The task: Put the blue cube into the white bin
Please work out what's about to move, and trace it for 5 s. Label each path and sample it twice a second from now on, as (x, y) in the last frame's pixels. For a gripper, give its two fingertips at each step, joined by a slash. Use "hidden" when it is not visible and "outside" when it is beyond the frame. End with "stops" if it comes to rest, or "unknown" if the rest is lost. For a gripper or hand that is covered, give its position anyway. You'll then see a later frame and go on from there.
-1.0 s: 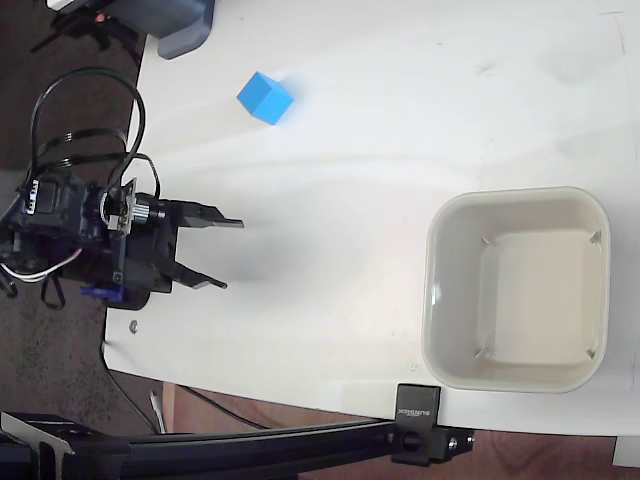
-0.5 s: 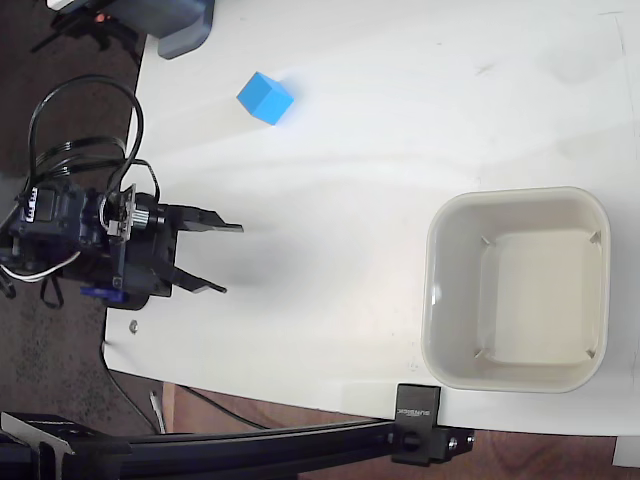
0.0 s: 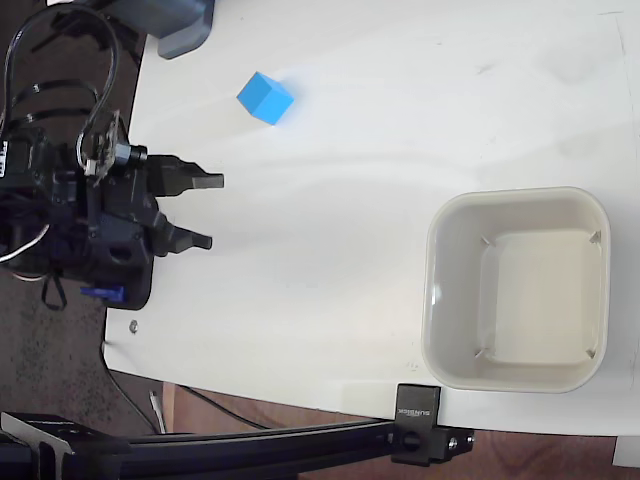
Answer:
blue cube: (265, 98) (265, 98) (265, 98) (265, 98) (265, 98) (265, 98) (269, 102) (296, 129) (393, 217) (471, 273) (538, 270)
black robot gripper: (223, 181)/(212, 243) (225, 136)/(226, 184) (227, 92)/(239, 125) (236, 76)/(255, 104) (249, 81)/(268, 112) (256, 85)/(275, 112) (262, 90)/(282, 117) (288, 113)/(307, 150) (395, 191)/(402, 248) (475, 239)/(475, 310) (397, 241)/(387, 321)

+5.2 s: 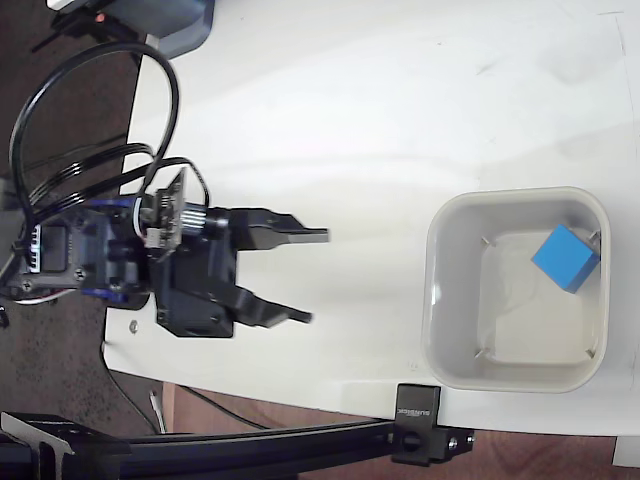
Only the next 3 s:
black robot gripper: (329, 235)/(312, 318) (293, 225)/(277, 299) (257, 215)/(242, 280) (243, 211)/(228, 272) stops

